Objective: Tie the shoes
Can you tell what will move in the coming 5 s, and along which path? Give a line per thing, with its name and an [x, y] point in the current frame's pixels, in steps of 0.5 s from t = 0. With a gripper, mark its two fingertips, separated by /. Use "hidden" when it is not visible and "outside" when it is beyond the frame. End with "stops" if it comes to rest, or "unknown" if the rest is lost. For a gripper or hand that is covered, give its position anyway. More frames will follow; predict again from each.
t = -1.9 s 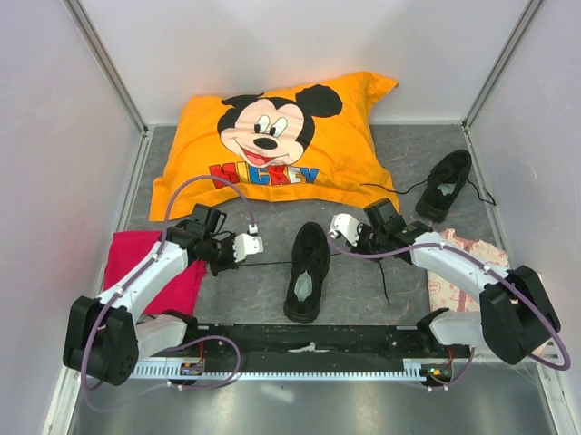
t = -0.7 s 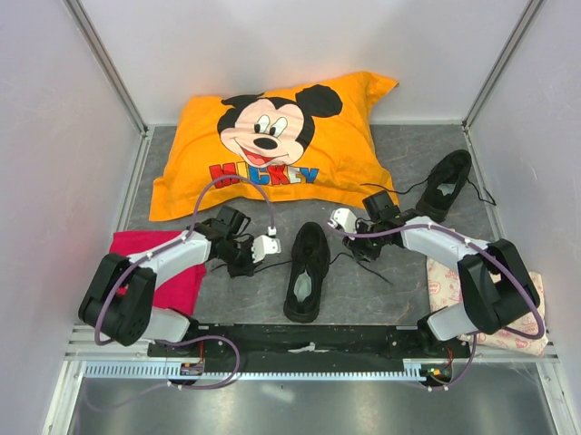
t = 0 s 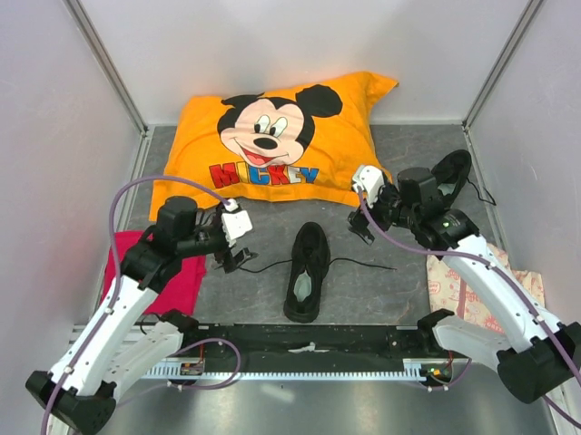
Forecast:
black shoelace: [309, 262] [309, 262] [309, 262] [309, 262] [309, 262] [309, 261] [310, 259] [310, 259] [306, 255] [296, 250] [288, 257]
robot's left gripper: [247, 223]/[258, 253] [255, 252]/[258, 279] [271, 251]/[270, 267] [283, 255]/[282, 265] [283, 258]/[282, 266] [285, 260]/[285, 260] [292, 244]/[292, 244] [292, 247]/[292, 247] [290, 246]/[290, 246] [290, 251]/[290, 251] [288, 253]/[288, 253]
robot's right gripper: [349, 227]/[366, 200] [353, 246]/[367, 222] [360, 263]/[374, 240] [362, 265]/[376, 243] [365, 264]/[379, 242] [366, 263]/[379, 243] [366, 266]/[374, 252] [359, 270]/[365, 258] [361, 242]/[361, 242] [303, 191]/[303, 191] [269, 215]/[279, 196]

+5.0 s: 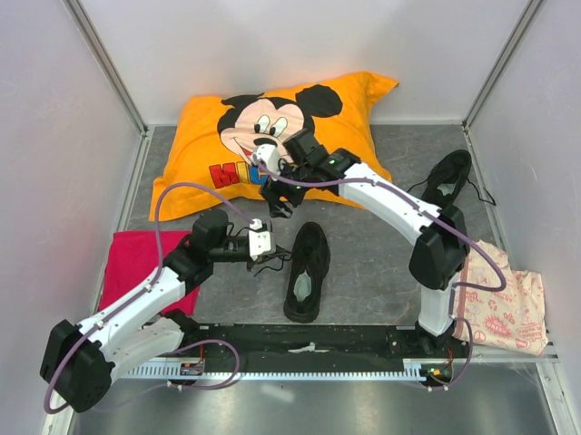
robot's left gripper: [289, 253]/[289, 253] [292, 249]/[292, 249] [293, 248]/[293, 248] [294, 247]/[294, 247] [283, 236]/[285, 250] [274, 241]/[272, 255] [281, 247]/[277, 260] [280, 253]/[277, 260] [273, 256]/[273, 256] [262, 255]/[262, 255] [294, 292]/[294, 292]
robot's right gripper: [272, 214]/[282, 194] [302, 235]/[308, 221] [297, 242]/[302, 231] [296, 247]/[299, 239] [300, 248]/[300, 248] [303, 250]/[303, 250] [303, 250]/[303, 250] [304, 250]/[304, 250] [306, 248]/[306, 248] [307, 246]/[307, 246] [307, 243]/[307, 243]

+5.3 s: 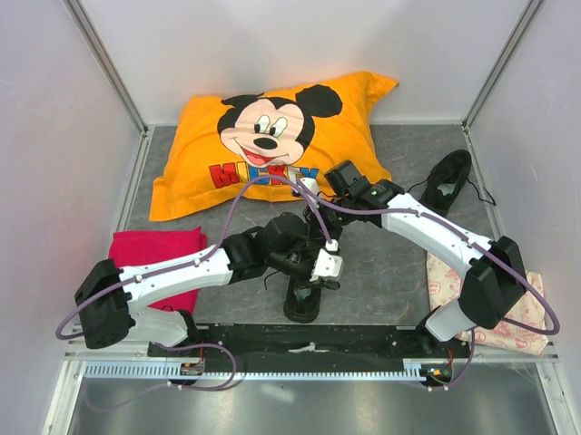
black shoelace: [300, 264] [309, 266] [309, 270] [309, 274] [308, 276] [307, 276] [307, 278] [307, 278] [307, 278] [307, 277] [306, 273]
robot's left gripper: [338, 288]/[338, 288] [361, 282]/[361, 282] [330, 278]/[326, 299] [276, 255]/[278, 260] [273, 265]/[273, 265] [275, 267]/[275, 267] [278, 271]/[279, 274] [281, 273]/[281, 276] [281, 272]/[282, 275] [282, 272]/[282, 275] [291, 260]/[293, 276]
robot's right gripper: [308, 246]/[308, 246] [308, 247]/[308, 247] [306, 252]/[306, 252] [292, 268]/[292, 268] [285, 273]/[285, 273] [285, 269]/[289, 255] [323, 286]/[326, 273] [317, 289]/[320, 278] [317, 289]/[320, 280] [322, 288]/[322, 288] [314, 276]/[314, 276]

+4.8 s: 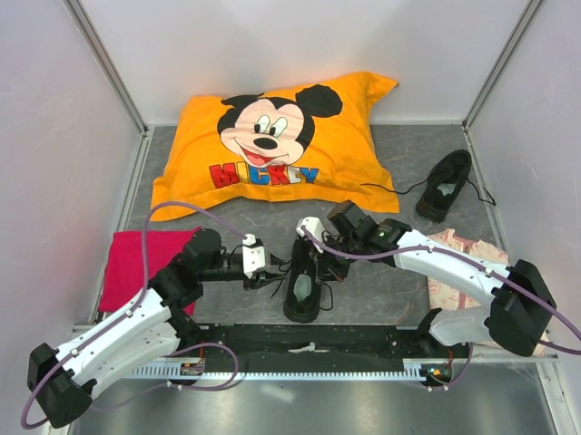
robot's left gripper: [287, 264]/[288, 275] [297, 264]/[300, 280] [296, 252]/[302, 272] [303, 260]/[308, 276] [304, 263]/[306, 269] [303, 266]/[303, 266] [303, 267]/[303, 267] [304, 269]/[304, 269] [303, 268]/[304, 269] [303, 265]/[306, 274] [302, 260]/[306, 268]
robot's right gripper: [317, 280]/[317, 280] [309, 267]/[309, 267] [305, 264]/[305, 264] [302, 264]/[302, 264] [299, 264]/[299, 264] [304, 262]/[309, 256] [310, 267]/[313, 260] [305, 267]/[307, 262] [301, 261]/[301, 261] [301, 256]/[301, 256] [296, 257]/[296, 257]

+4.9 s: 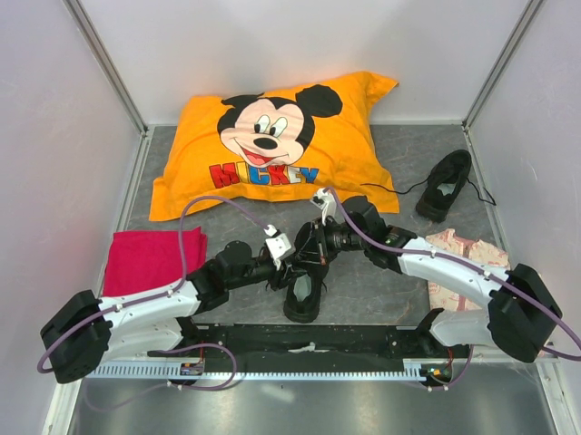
robot's right gripper: [296, 258]/[296, 258] [299, 258]/[299, 258] [298, 257]/[298, 257] [299, 256]/[305, 253] [307, 261]/[309, 245] [308, 267]/[305, 253] [305, 266]/[301, 255] [303, 264]/[302, 261] [301, 261]/[301, 261] stops

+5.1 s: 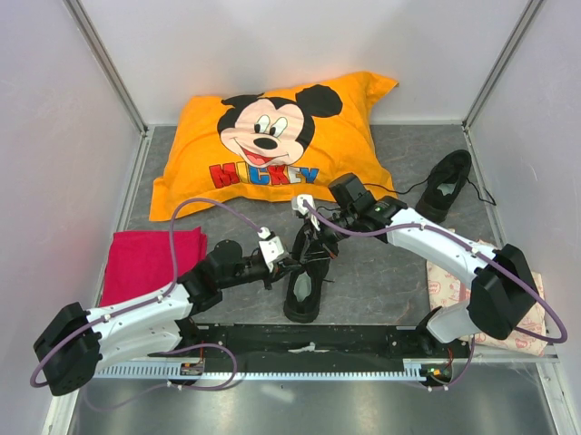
robot's left gripper: [301, 264]/[301, 264] [302, 265]/[302, 265] [302, 266]/[302, 266] [302, 264]/[302, 264] [301, 263]/[301, 263] [304, 259]/[304, 259] [304, 255]/[304, 255] stops
robot's right gripper: [301, 259]/[301, 259] [309, 250]/[312, 243] [307, 254]/[311, 250] [307, 253]/[307, 253] [305, 248]/[305, 248] [306, 249]/[306, 249] [306, 249]/[306, 249] [305, 248]/[305, 248] [305, 248]/[305, 248] [309, 243]/[312, 240] [316, 253]/[318, 249]

